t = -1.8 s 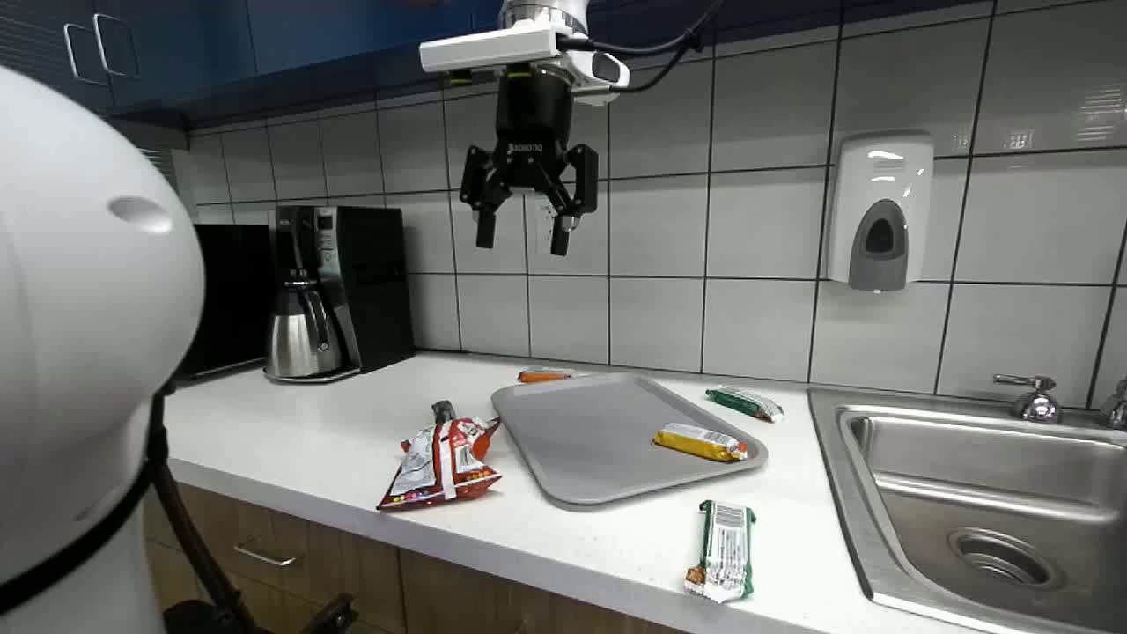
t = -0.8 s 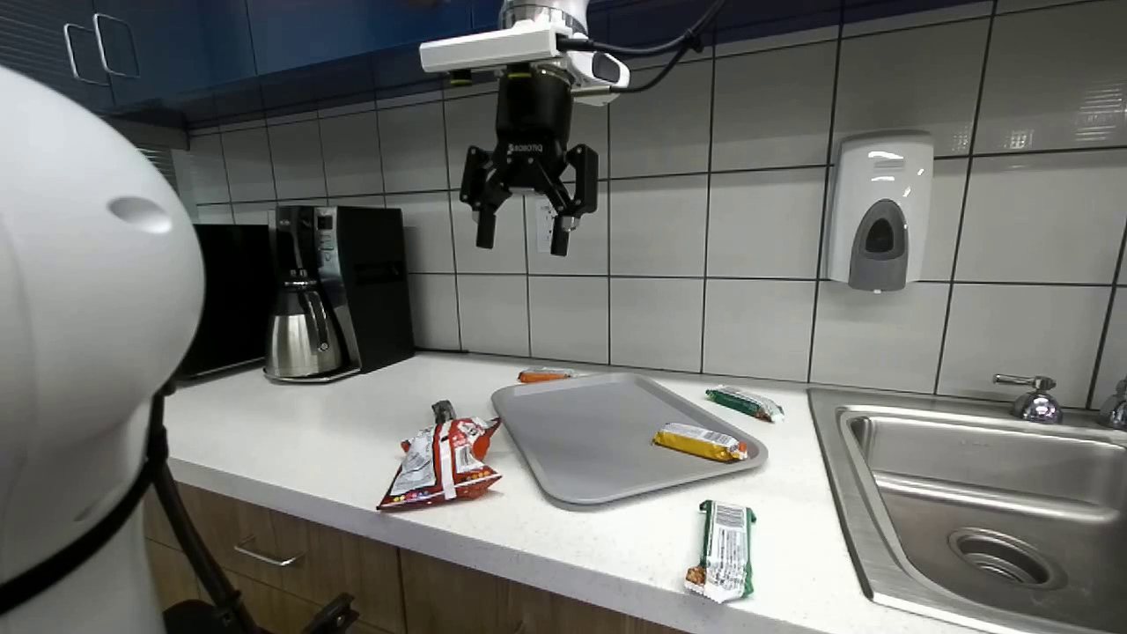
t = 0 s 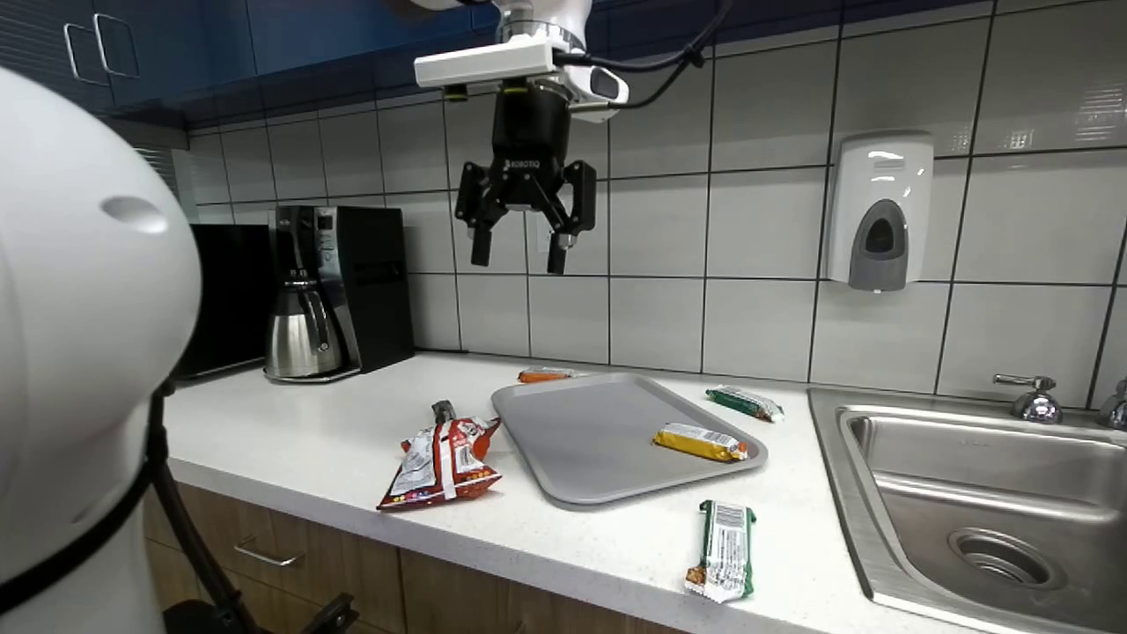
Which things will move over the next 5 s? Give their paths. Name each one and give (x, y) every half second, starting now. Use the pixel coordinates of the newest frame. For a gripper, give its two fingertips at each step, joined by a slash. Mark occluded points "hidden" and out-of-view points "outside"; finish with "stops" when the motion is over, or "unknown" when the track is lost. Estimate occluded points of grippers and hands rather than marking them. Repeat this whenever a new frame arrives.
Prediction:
gripper: (556, 273)/(484, 266) (578, 298)/(503, 291) (620, 338)/(538, 333) (661, 377)/(575, 367) (707, 414)/(614, 405) (753, 447)/(658, 441) (781, 477)/(687, 471) (791, 492)/(696, 487) (772, 520)/(678, 513) (763, 535)/(668, 527) (774, 550)/(676, 539)

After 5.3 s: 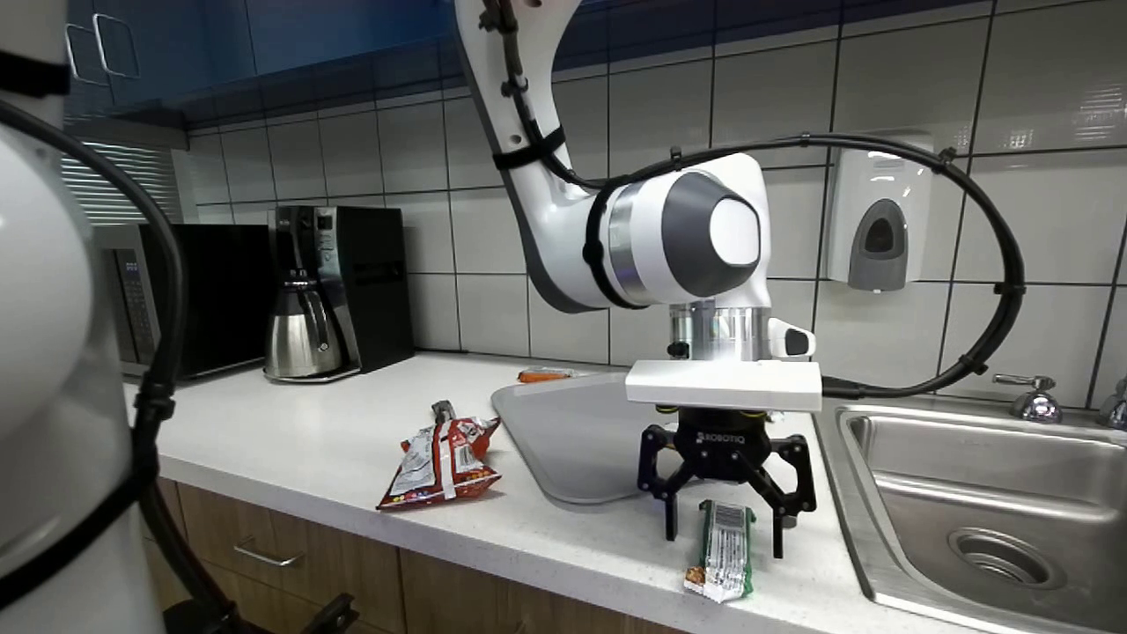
green and white snack bar: (724, 549) (724, 549) (723, 547) (724, 533) (704, 502) (663, 462) (633, 445) (613, 448) (607, 454) (609, 461) (611, 467)
gripper: (774, 553)/(676, 540) (772, 552)/(675, 537) (752, 555)/(698, 546) (752, 547)/(708, 540) (749, 504)/(707, 498) (696, 461)/(658, 457) (649, 439)/(615, 437) (629, 444)/(597, 442) (629, 466)/(598, 462) (642, 472)/(596, 465) (654, 426)/(587, 418)

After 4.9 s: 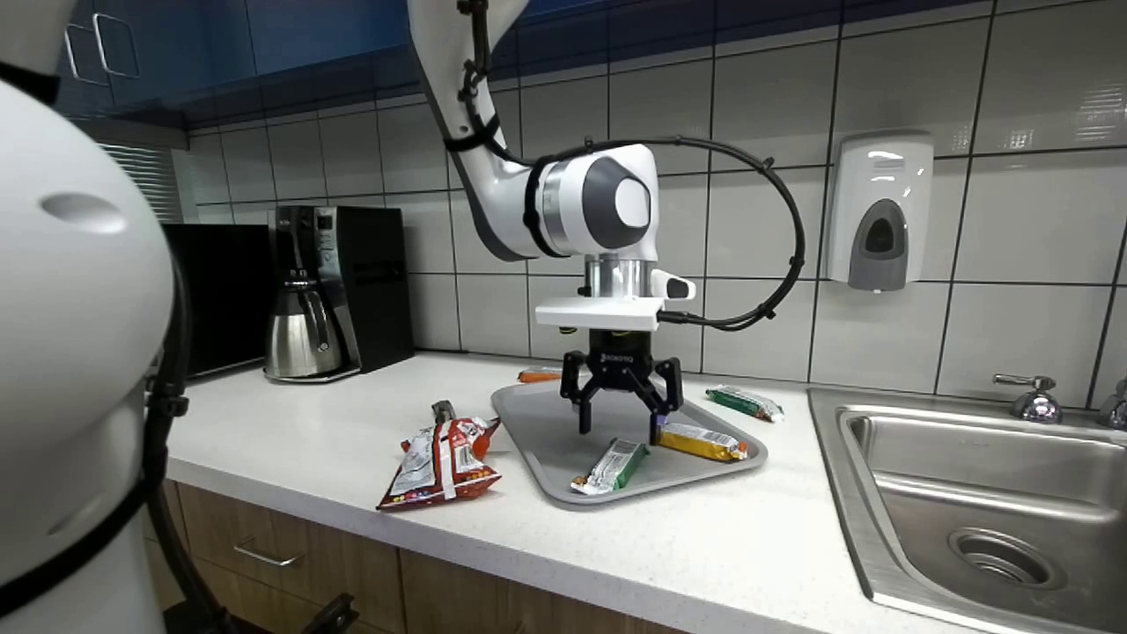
gripper: (653, 443)/(587, 434) (654, 398)/(587, 390) (654, 397)/(586, 389) (654, 401)/(587, 393) (681, 395)/(614, 388) (717, 395)/(652, 389) (736, 390)/(676, 385) (747, 390)/(694, 383) (754, 391)/(710, 380) (739, 391)/(707, 375) (741, 391)/(720, 372)

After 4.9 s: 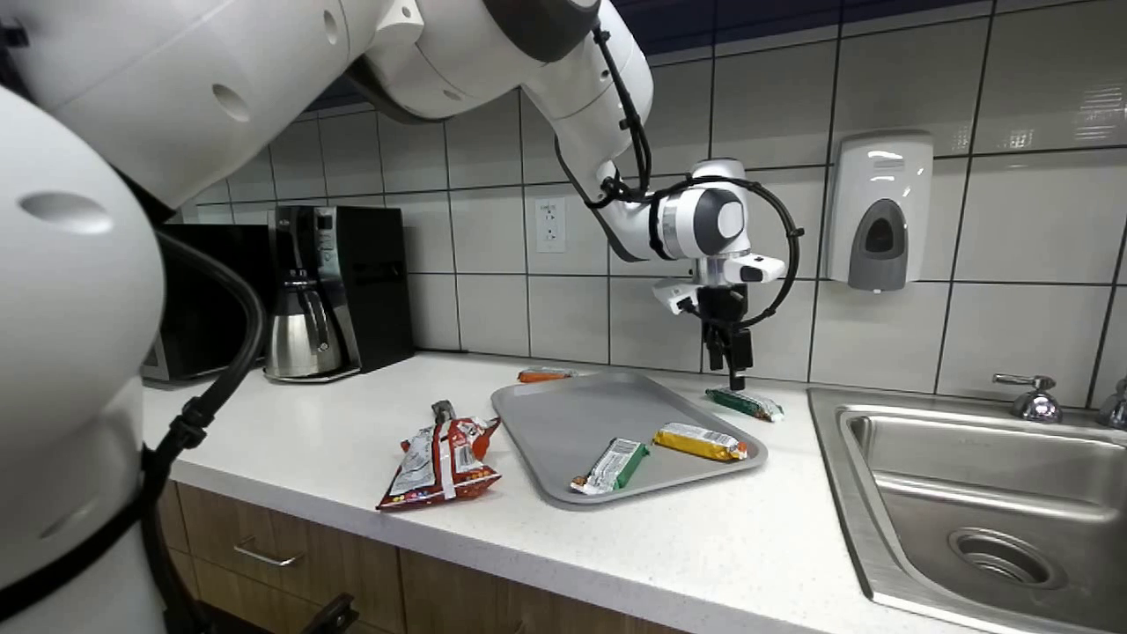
green snack bar: (743, 403) (743, 403) (743, 403) (743, 403) (743, 403) (744, 403) (746, 401) (744, 394) (739, 384) (734, 375) (713, 376)
gripper: (740, 390)/(717, 372) (742, 396)/(730, 376) (730, 403)/(728, 382) (726, 404)/(731, 383) (740, 411)/(747, 389) (742, 414)/(749, 393) (744, 405)/(747, 396) (744, 404)/(746, 396) (732, 397)/(733, 390) (731, 380)/(730, 372) (721, 382)/(717, 374)

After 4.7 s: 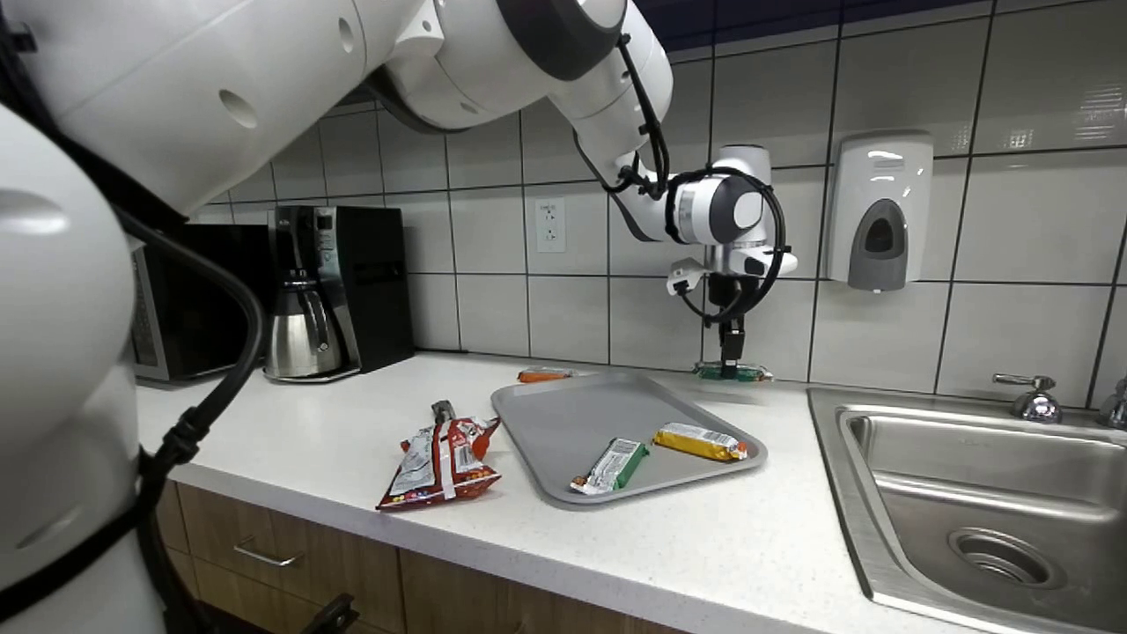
green snack bar: (733, 372) (704, 378) (675, 385) (658, 395) (653, 409) stops
gripper: (731, 378)/(728, 370) (712, 384)/(706, 376) (677, 389)/(670, 382) (657, 401)/(650, 394) (656, 412)/(647, 404) (663, 414)/(642, 397) (667, 400)/(637, 382) (639, 387)/(611, 370) (604, 374)/(582, 358) (581, 372)/(564, 356) (563, 365)/(551, 349)

